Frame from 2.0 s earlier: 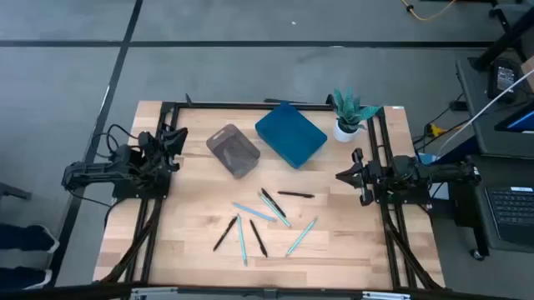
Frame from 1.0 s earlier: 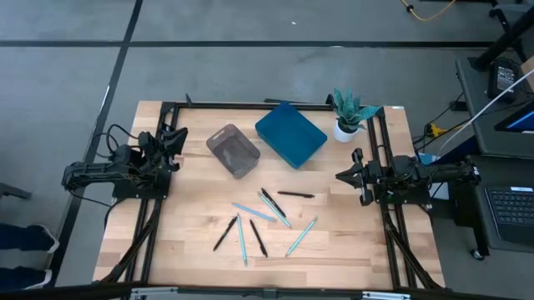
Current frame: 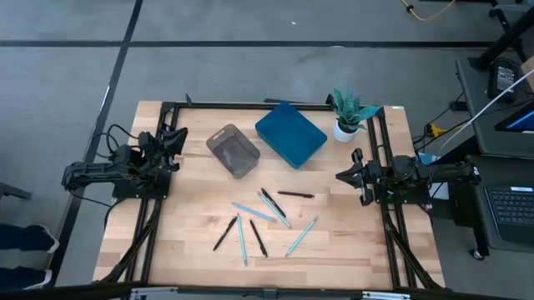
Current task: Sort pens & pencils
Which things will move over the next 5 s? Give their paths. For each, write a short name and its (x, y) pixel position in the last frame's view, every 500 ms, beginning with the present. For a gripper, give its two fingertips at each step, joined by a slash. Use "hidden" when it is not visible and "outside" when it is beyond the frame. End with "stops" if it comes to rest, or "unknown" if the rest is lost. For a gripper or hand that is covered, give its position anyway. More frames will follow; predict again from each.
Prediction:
robot's left gripper: (189, 130)/(189, 132) (187, 127)/(188, 129) (185, 127)/(186, 129) (171, 127)/(171, 130) (211, 160)/(210, 163) (193, 168)/(194, 170) (192, 173)/(193, 176) (202, 201)/(201, 203) (207, 207)/(207, 209) (196, 220)/(197, 223) (194, 221)/(195, 224)
robot's right gripper: (335, 177)/(335, 177) (342, 171)/(342, 171) (348, 161)/(348, 161) (347, 146)/(347, 145) (282, 176)/(281, 175) (275, 188)/(275, 188) (270, 195)/(271, 194) (287, 222)/(287, 221) (301, 228)/(301, 227) (314, 243)/(314, 242) (315, 245)/(315, 245)

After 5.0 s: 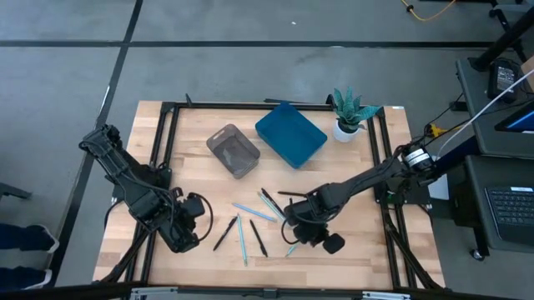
robot's left gripper: (194, 221)/(195, 224) (193, 222)/(194, 224) (191, 224)/(191, 227) (188, 224)/(189, 226) (187, 224)/(188, 226) (187, 224)/(188, 227) (186, 225)/(187, 228) stops
robot's right gripper: (315, 245)/(315, 245) (301, 234)/(301, 233) (301, 235)/(300, 235) (302, 238)/(301, 238) (303, 239)/(303, 239) (306, 243)/(300, 237) (305, 243)/(300, 238) (306, 243)/(300, 238) (306, 243)/(301, 238) (304, 240)/(299, 235) (302, 237)/(298, 232)

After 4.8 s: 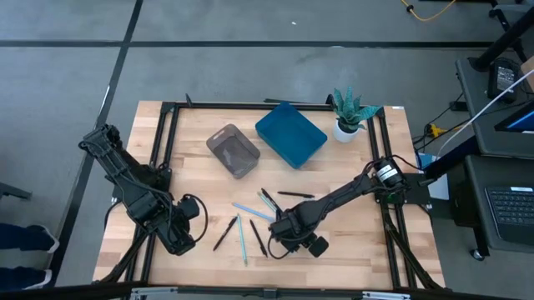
robot's right gripper: (303, 237)/(298, 232) (301, 235)/(297, 231) (300, 235)/(298, 232) (299, 234)/(298, 232) (299, 234)/(298, 233) (298, 234)/(297, 233) (301, 232)/(300, 231) (303, 231)/(302, 229) (308, 220)/(307, 218) (303, 196)/(303, 195) (304, 173)/(303, 172)

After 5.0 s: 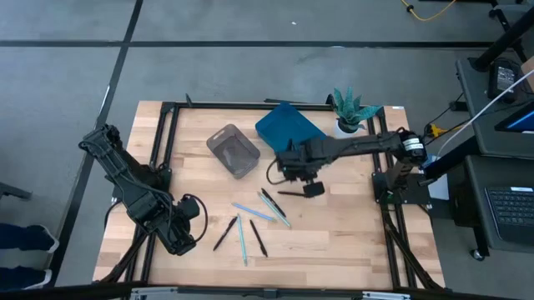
teal pen: hidden (300, 147) (294, 134) (292, 128) stops
robot's right gripper: (304, 173)/(303, 172) (295, 149)/(295, 148) (291, 140)/(291, 136) (292, 138)/(292, 134) (287, 177)/(286, 173) (280, 210)/(279, 206) (282, 217)/(281, 213) (271, 216)/(272, 212) stops

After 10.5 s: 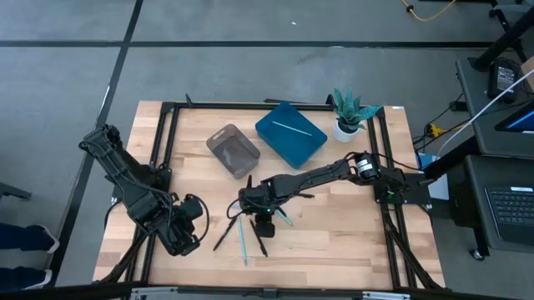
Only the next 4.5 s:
robot's right gripper: (258, 221)/(258, 218) (264, 219)/(264, 215) (263, 222)/(263, 218) (264, 217)/(264, 213) stops

